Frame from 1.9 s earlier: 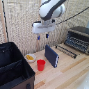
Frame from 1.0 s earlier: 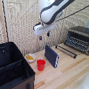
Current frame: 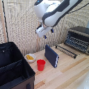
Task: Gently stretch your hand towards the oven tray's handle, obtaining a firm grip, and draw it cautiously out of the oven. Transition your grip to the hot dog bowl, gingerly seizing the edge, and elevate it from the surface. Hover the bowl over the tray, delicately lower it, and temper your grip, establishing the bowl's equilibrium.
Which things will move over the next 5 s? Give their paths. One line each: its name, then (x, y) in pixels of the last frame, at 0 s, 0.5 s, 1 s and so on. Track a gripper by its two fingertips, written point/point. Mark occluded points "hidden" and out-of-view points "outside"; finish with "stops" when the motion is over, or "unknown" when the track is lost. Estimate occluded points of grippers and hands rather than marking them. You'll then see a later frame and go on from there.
gripper: (52, 32)/(46, 37) (55, 32)/(50, 37) (61, 31)/(56, 36) (65, 31)/(61, 37) (68, 33)/(64, 39) (71, 35)/(67, 40) (74, 36)/(70, 41) (76, 37)/(72, 42) (77, 37)/(73, 43) (78, 39)/(74, 44) (78, 40)/(75, 44)

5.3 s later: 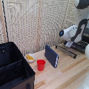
gray oven tray: (81, 39) (80, 39) (79, 40) (78, 41) (76, 41) stops
gripper: (78, 40)/(76, 42) (77, 41)/(77, 41) (74, 42)/(74, 42) (70, 43)/(70, 43) (69, 43)/(68, 44) (67, 42)/(65, 46) (67, 34)/(64, 41) (67, 29)/(64, 36) (65, 29)/(61, 35) (61, 31)/(56, 36) (59, 31)/(53, 35)

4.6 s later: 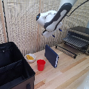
white bowl with hot dog: (30, 58) (30, 58) (30, 58) (30, 58) (30, 58) (30, 58) (30, 58) (30, 58) (30, 58) (30, 59) (27, 58)
gripper: (60, 31)/(55, 36) (59, 30)/(53, 34) (56, 31)/(49, 34) (52, 33)/(44, 35) (46, 36)/(38, 37) (44, 41)/(36, 42) (41, 48)/(34, 49) (38, 54)/(30, 54) (36, 57)/(28, 58) (36, 57)/(28, 58) (34, 58)/(30, 59)

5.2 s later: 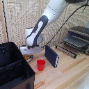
white bowl with hot dog: (26, 58) (26, 53) (25, 49) (26, 37) (32, 31) (38, 26) (46, 25) (53, 23) (61, 22) (69, 26) (75, 33)
gripper: (32, 58)/(31, 58) (31, 55)/(30, 55) (30, 48)/(30, 48) (32, 37)/(32, 37) (38, 30)/(38, 30) (43, 26)/(43, 26) (51, 23)/(51, 23) (59, 22)/(58, 22) (66, 23)/(66, 23) (75, 27)/(75, 27) (81, 34)/(81, 33)

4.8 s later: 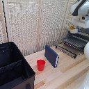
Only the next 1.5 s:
white bowl with hot dog: (74, 30) (76, 38) (74, 40) (73, 40)
gripper: (79, 31)/(79, 31) (82, 38)/(82, 38) (81, 41)/(80, 41) (79, 40)/(78, 40)

